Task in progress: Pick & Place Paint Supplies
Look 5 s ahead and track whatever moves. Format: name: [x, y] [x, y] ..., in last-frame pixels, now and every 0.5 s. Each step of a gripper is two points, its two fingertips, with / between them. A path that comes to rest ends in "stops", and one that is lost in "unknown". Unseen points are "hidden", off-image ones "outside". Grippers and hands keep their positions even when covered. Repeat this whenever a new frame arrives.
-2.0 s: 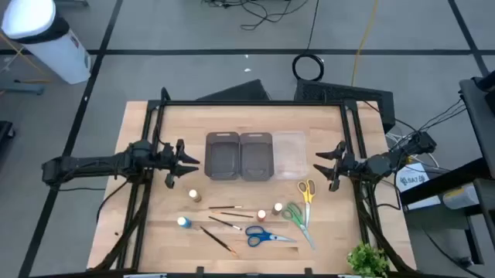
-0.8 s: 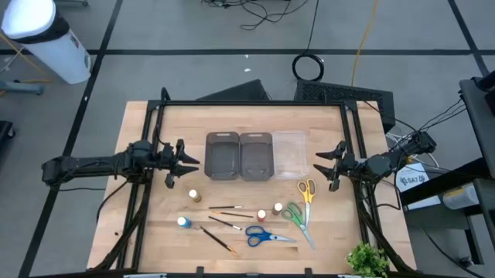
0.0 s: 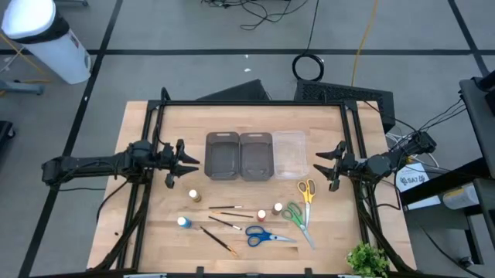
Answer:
robot's left gripper: [200, 163]/[199, 169] [200, 163]/[199, 169] [200, 163]/[199, 169] [200, 162]/[198, 168] [198, 158]/[197, 165] [198, 153]/[198, 160] [198, 150]/[198, 157] stops
robot's right gripper: [312, 165]/[314, 155] [312, 165]/[314, 155] [312, 165]/[314, 155] [312, 165]/[314, 155] [312, 165]/[314, 155] [312, 164]/[314, 155] [320, 150]/[322, 143] [321, 169]/[318, 160] [287, 195]/[290, 177] [302, 198]/[311, 184] [305, 195]/[316, 185]

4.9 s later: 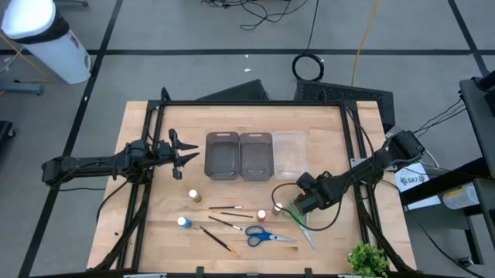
yellow-handled scissors: [307, 198] [307, 198] [311, 197] [316, 196] [319, 194] [317, 193] [315, 191] stops
robot's right gripper: [304, 196]/[315, 185] [309, 193]/[319, 185] [306, 196]/[318, 185] [315, 194]/[328, 183] [314, 199]/[326, 188] [329, 209]/[343, 200] [327, 211]/[341, 202] [315, 195]/[328, 185] [305, 183]/[319, 176] [304, 185]/[316, 177] [310, 184]/[324, 175]

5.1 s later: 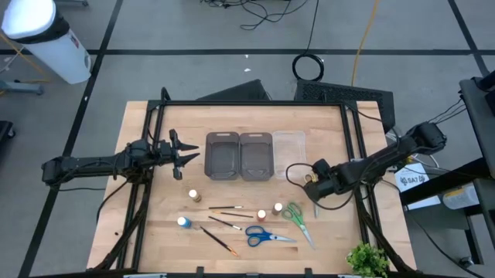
yellow-handled scissors: [313, 189] [313, 192] [313, 191] [313, 189] [313, 188] [313, 188] [321, 193] [310, 201] [285, 188] [287, 155] [293, 149]
robot's right gripper: [309, 184]/[323, 176] [306, 189]/[319, 180] [315, 188]/[325, 181] [319, 188]/[327, 182] [321, 188]/[325, 185] [322, 188]/[325, 185] [322, 197]/[325, 194] [311, 208]/[312, 204] [282, 194]/[282, 190] [283, 149]/[285, 146] [291, 151]/[294, 148]

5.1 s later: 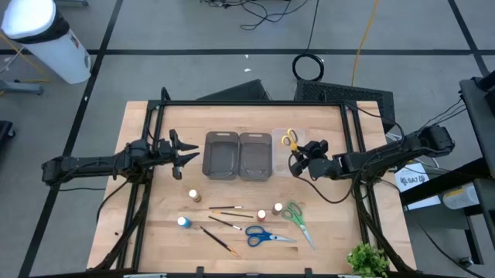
yellow-handled scissors: [295, 149] [288, 150] [284, 151] stops
green-handled scissors: [298, 220] [298, 220] [298, 220] [298, 220] [298, 220] [298, 220] [299, 221] [301, 221] [304, 212] [294, 188] [283, 146]
robot's right gripper: [291, 150]/[295, 148] [287, 154]/[296, 147] [275, 164]/[278, 153] [278, 218]/[273, 205] [288, 223]/[291, 211] [287, 218]/[291, 208] [291, 217]/[295, 209] [293, 217]/[297, 210] [288, 209]/[292, 201] [276, 182]/[281, 174] [268, 140]/[273, 133]

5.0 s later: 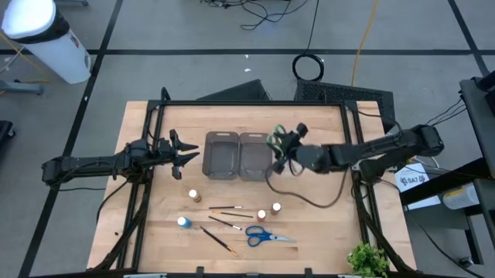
robot's right gripper: [268, 140]/[273, 133] [275, 141]/[279, 134] [276, 147]/[283, 137] [272, 167]/[273, 152] [259, 231]/[259, 213] [253, 255]/[250, 238] [260, 253]/[258, 236] [265, 251]/[263, 236] [274, 245]/[273, 234] [275, 241]/[275, 238] [270, 246]/[269, 243]

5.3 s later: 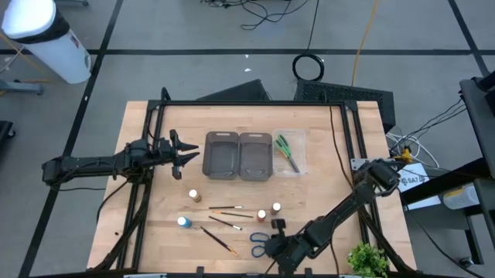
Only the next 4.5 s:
blue-handled scissors: [269, 245] [267, 230] [271, 175] [278, 148] [283, 148] [288, 148] stops
robot's right gripper: [267, 252]/[266, 250] [263, 247]/[263, 243] [260, 172]/[261, 170] [280, 141]/[281, 139] [287, 143]/[289, 140] [283, 151]/[285, 142] [287, 200]/[287, 188] [285, 213]/[286, 202] [274, 215]/[275, 202] [269, 206]/[270, 196]

